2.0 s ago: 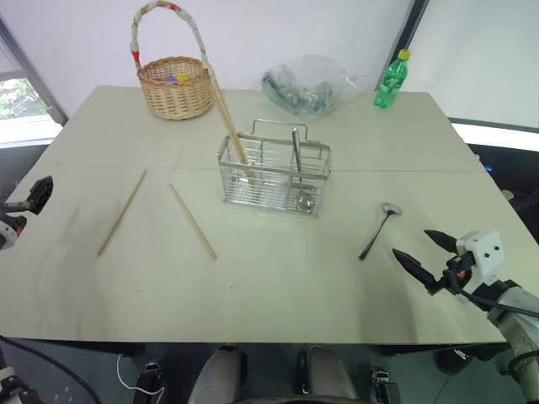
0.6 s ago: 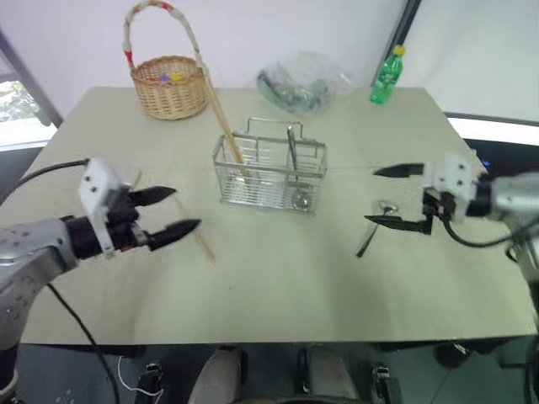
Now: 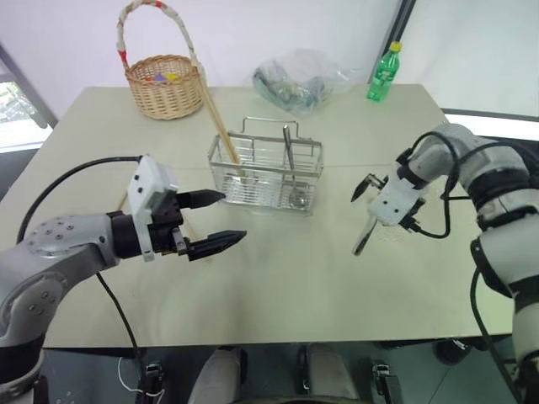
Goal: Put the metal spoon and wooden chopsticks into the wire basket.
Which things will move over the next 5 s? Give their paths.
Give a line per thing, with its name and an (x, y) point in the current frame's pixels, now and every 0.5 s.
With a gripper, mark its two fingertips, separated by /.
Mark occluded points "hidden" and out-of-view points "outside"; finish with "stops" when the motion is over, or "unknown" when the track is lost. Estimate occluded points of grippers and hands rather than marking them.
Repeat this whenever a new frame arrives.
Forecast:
metal spoon: (374, 225) (368, 223) (363, 222) (341, 197) (313, 79) (298, 119) (294, 173) (296, 173) (300, 173) stops
wooden chopstick: (114, 215) (112, 216) (110, 218) (111, 217) (115, 214) (115, 214) (115, 214) (117, 213) (121, 210) (122, 210) (123, 185)
left gripper: (226, 195)/(247, 232) (226, 185)/(249, 222) (226, 175)/(251, 212) (221, 155)/(246, 192) (214, 134)/(239, 171) (214, 132)/(240, 168) (211, 126)/(237, 161) (129, 131)/(158, 141) (132, 185)/(139, 188) (136, 196)/(139, 199) (131, 171)/(133, 173)
right gripper: (351, 201)/(371, 218) (358, 205)/(371, 216) (365, 210)/(370, 214) (336, 195)/(338, 199) (301, 88)/(300, 94) (298, 122)/(293, 129) (315, 108)/(295, 128) (338, 106)/(325, 134) (332, 183)/(323, 212) (335, 196)/(325, 224) (338, 191)/(326, 219)

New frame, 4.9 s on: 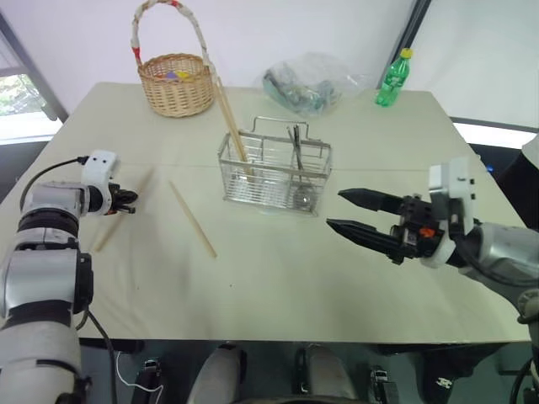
wooden chopstick: (125, 209) (113, 90) (197, 61) (240, 68) (241, 114) (241, 125) (240, 125) (242, 125) (251, 126) (250, 124) (246, 124)
wooden chopstick: (193, 220) (193, 220) (193, 220) (193, 220) (193, 220) (193, 220) (193, 220) (194, 219) (192, 194) (160, 69) (219, 51)
left gripper: (136, 194)/(138, 197) (109, 76)/(113, 79) (192, 25)/(196, 28) (240, 46)/(243, 49) (237, 62)/(263, 63) (168, 34)/(181, 35) (167, 162)/(180, 160) (177, 202)/(190, 199) (185, 199)/(190, 198) outside (233, 0)/(238, 0)
right gripper: (338, 193)/(326, 221) (340, 186)/(328, 213) (342, 184)/(328, 208) (354, 180)/(338, 202) (362, 181)/(346, 202) (350, 178)/(334, 199) (339, 178)/(324, 200) (339, 181)/(323, 203) (341, 178)/(323, 199) (340, 178)/(323, 199) (348, 180)/(331, 199)

